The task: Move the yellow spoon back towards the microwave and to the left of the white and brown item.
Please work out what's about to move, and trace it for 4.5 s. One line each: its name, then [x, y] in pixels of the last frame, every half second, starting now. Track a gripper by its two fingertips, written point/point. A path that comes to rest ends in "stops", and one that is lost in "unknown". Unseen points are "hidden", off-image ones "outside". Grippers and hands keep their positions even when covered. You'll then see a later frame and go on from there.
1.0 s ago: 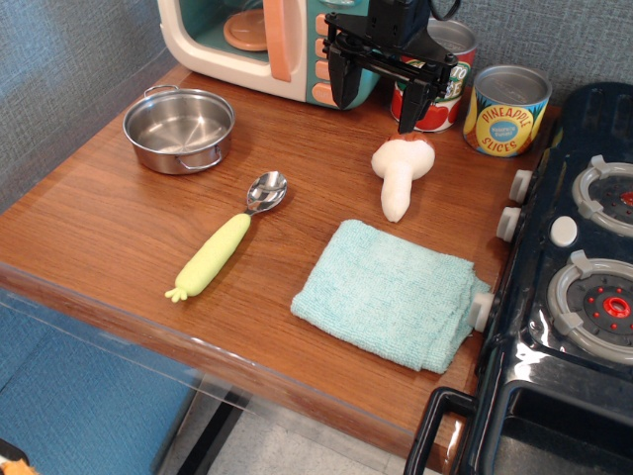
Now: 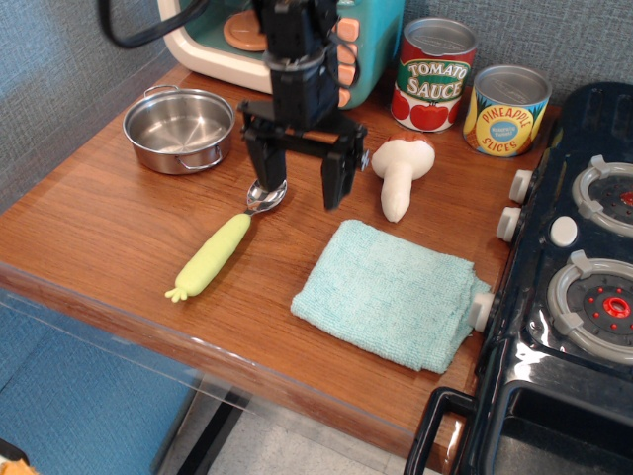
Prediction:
yellow-handled spoon: [228, 238] [228, 238] [228, 238] [227, 238] [240, 227] [276, 204] [313, 181] [331, 168] [337, 157] [334, 156]
black robot gripper: [270, 191]/[331, 209] [230, 213]/[292, 232] [190, 234]/[254, 256] [163, 253]/[222, 275] [194, 248]/[235, 264] [235, 225]/[271, 240] [276, 201]/[308, 216] [298, 187]/[330, 201] [307, 175]/[353, 194] [301, 174]/[357, 194]

